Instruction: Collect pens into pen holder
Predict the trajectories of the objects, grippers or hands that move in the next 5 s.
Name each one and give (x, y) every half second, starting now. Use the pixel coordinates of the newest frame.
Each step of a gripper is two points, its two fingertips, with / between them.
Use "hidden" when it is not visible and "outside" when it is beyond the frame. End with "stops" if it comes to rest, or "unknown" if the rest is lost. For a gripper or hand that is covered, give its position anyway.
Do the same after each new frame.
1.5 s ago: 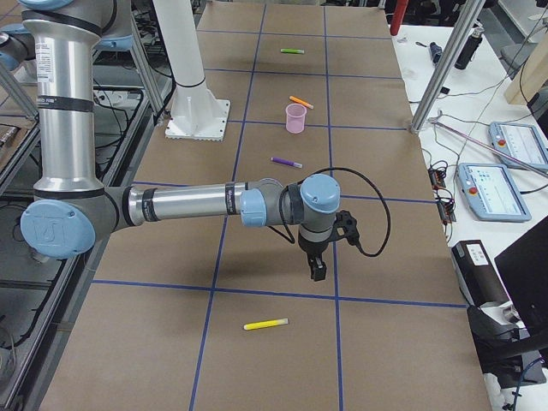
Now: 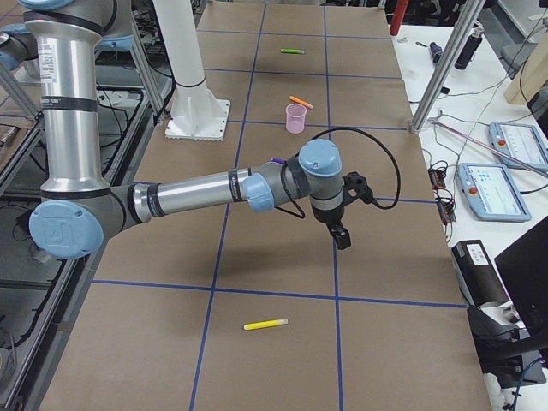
robot's left gripper: outside outside (319, 11)/(314, 18) (316, 30)/(312, 37) (312, 40)/(308, 48) (309, 43)/(305, 52) (303, 48)/(300, 55) (299, 47)/(297, 53) (298, 50)/(296, 56) (297, 54)/(296, 57) (297, 55)/(296, 57)
robot's right gripper: (325, 222)/(341, 246) (328, 218)/(342, 243) stops

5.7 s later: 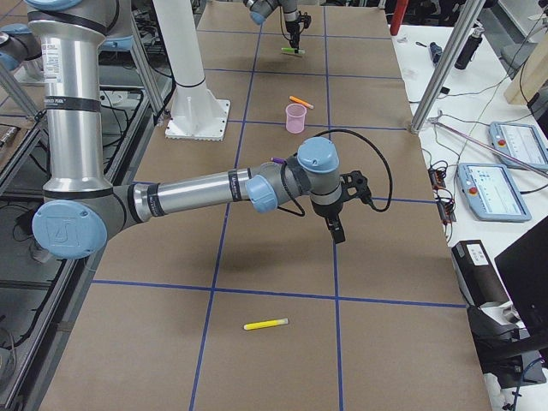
green pen: (293, 51) (312, 56) (321, 65) (323, 75) (314, 89) (304, 100) (299, 107) hidden hidden hidden hidden
robot's left gripper: (298, 55)/(298, 56) (317, 56)/(316, 58) (328, 71)/(326, 72) (331, 76)/(328, 77) (319, 90)/(316, 91) (305, 101)/(302, 101) (305, 103)/(296, 104) (311, 98)/(295, 101) (325, 91)/(311, 98) (330, 68)/(319, 75) (329, 34)/(322, 39)
robot's right gripper: (328, 215)/(338, 240) (328, 215)/(338, 240) (328, 214)/(338, 240) (329, 212)/(340, 237) (330, 211)/(341, 236) (330, 211)/(341, 236) (330, 210)/(341, 236) (330, 210)/(341, 235) (331, 210)/(341, 235) (325, 217)/(335, 243) (301, 247)/(307, 275)

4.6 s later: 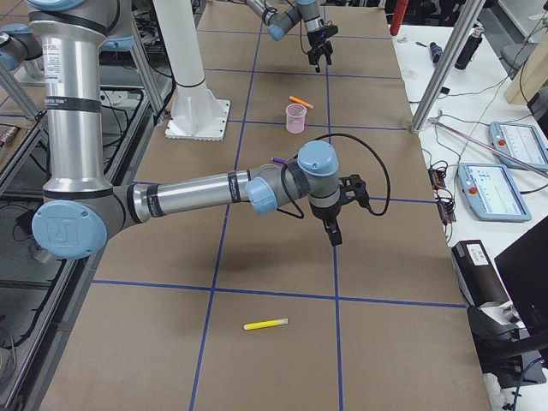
yellow pen: (265, 324) (265, 324) (265, 324) (265, 324) (265, 324) (265, 324) (265, 324) (266, 324) (285, 288) (304, 252) (318, 212)
robot's left gripper: (330, 61)/(320, 67) (328, 30)/(321, 35) (324, 22)/(318, 27) stops
robot's right gripper: (322, 221)/(331, 247) (297, 256)/(303, 283) (285, 295)/(289, 323) (283, 306)/(285, 328) (280, 311)/(282, 329) (276, 318)/(278, 330) (275, 320)/(276, 331) (276, 322)/(276, 327) (288, 305)/(289, 310) (321, 243)/(323, 248) (333, 174)/(335, 178)

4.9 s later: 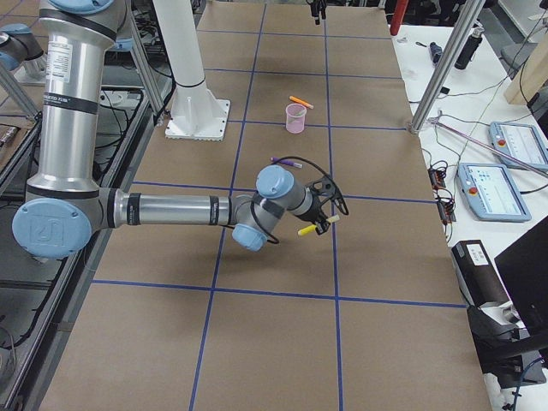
yellow pen: (319, 225) (318, 176) (317, 127) (314, 104) (307, 109) (301, 114) (297, 116) hidden hidden hidden hidden
robot's right gripper: (332, 188)/(333, 192) (336, 142)/(337, 146) (329, 109)/(329, 113) (318, 95)/(318, 98) (312, 97)/(312, 100) (309, 91)/(309, 101) (313, 90)/(312, 106) (315, 113)/(313, 128) (303, 142)/(301, 156) (296, 151)/(293, 163) (295, 163)/(293, 168)

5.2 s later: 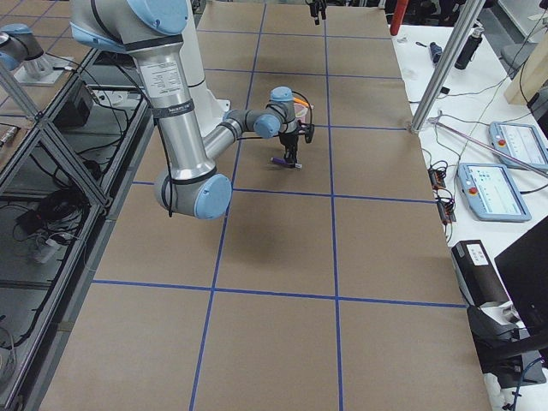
purple pen: (286, 162) (291, 155) (296, 148) (302, 137) (306, 113) (307, 102) (306, 103) hidden hidden hidden hidden
robot's left gripper: (324, 23)/(318, 28) (324, 23)/(318, 28) (324, 23)/(317, 28) (324, 24)/(318, 29) (323, 24)/(318, 29) (323, 25)/(318, 30) (323, 26)/(318, 31) (322, 29)/(316, 34) (319, 49)/(312, 53) (317, 75)/(311, 80) (319, 88)/(312, 94)
robot's right gripper: (295, 164)/(293, 168) (293, 165)/(292, 168) (297, 157)/(297, 159) (314, 126)/(313, 129) (316, 103)/(315, 106) (312, 101)/(312, 104) (311, 100)/(309, 105) (315, 94)/(311, 108) (328, 98)/(324, 114) (338, 112)/(339, 130) (342, 131)/(346, 150)

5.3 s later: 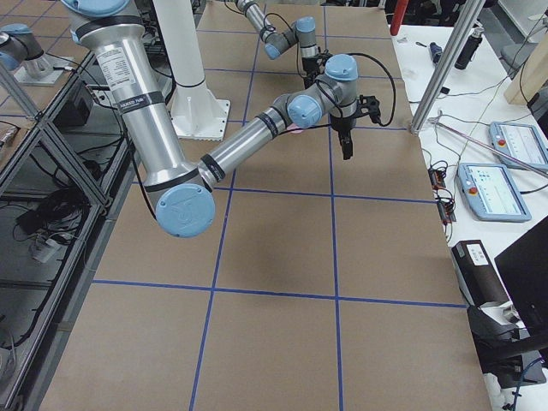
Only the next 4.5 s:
robot's left gripper: (317, 94)/(311, 100) (312, 103)/(307, 107) (310, 105)/(306, 109) (309, 107)/(306, 109) (310, 106)/(309, 108) (312, 96)/(311, 97) (315, 85)/(313, 85) (313, 91)/(311, 91) (312, 95)/(309, 95) (316, 94)/(303, 94)

